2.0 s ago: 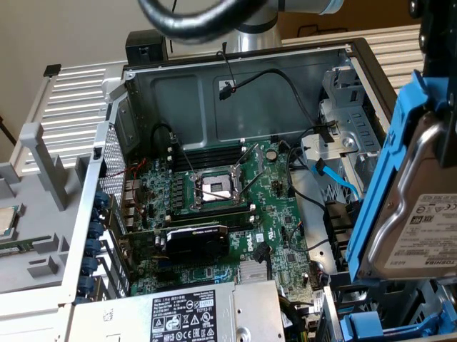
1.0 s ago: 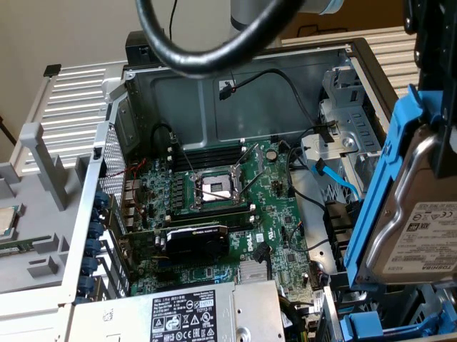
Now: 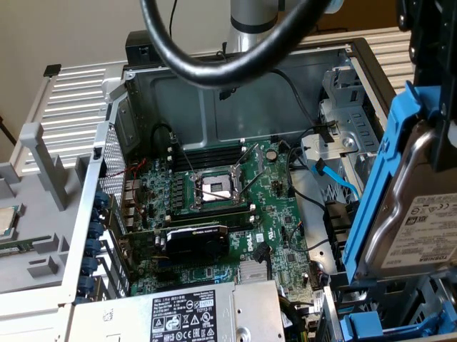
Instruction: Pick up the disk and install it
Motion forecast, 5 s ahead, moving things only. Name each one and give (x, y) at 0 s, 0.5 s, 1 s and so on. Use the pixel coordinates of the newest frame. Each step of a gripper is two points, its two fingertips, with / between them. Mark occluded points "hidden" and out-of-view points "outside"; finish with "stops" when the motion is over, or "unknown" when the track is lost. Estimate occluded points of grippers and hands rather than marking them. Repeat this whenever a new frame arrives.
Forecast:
hard disk in blue caddy: (432, 193) (431, 192) (430, 192) (429, 192) (429, 191) (429, 190) (429, 190) (428, 190) (423, 188) stops
black robot gripper: (445, 169)/(438, 157) (444, 168)/(437, 157) (443, 168)/(436, 157) (441, 168)/(435, 157) (441, 167)/(434, 156) (440, 166)/(434, 155) (439, 165)/(433, 154) (439, 165)/(433, 153) (432, 162)/(426, 150) (431, 161)/(426, 149) (430, 165)/(425, 153)

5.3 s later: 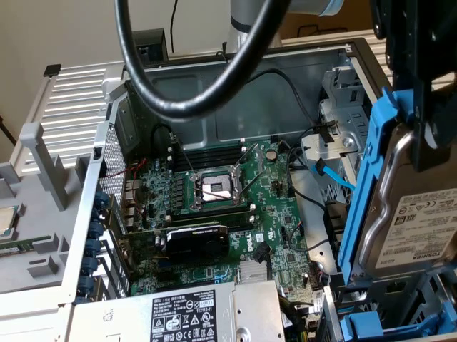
hard disk in blue caddy: (421, 193) (420, 197) (420, 200) (419, 202) (418, 204) (418, 205) (417, 207) (416, 210) (415, 212) stops
black robot gripper: (430, 168)/(424, 157) (429, 173)/(423, 161) (428, 176)/(422, 165) (427, 179)/(422, 167) (426, 181)/(421, 170) (426, 182)/(420, 171) (425, 184)/(419, 173) (424, 187)/(418, 176) (422, 191)/(417, 180) stops

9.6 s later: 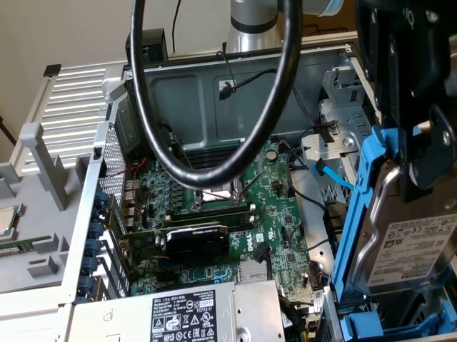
black robot gripper: (417, 199)/(412, 188) (417, 201)/(412, 190) (416, 203)/(411, 191) (416, 204)/(411, 193) (417, 204)/(412, 193) (418, 205)/(413, 194) (417, 207)/(411, 195) (415, 209)/(410, 197) stops

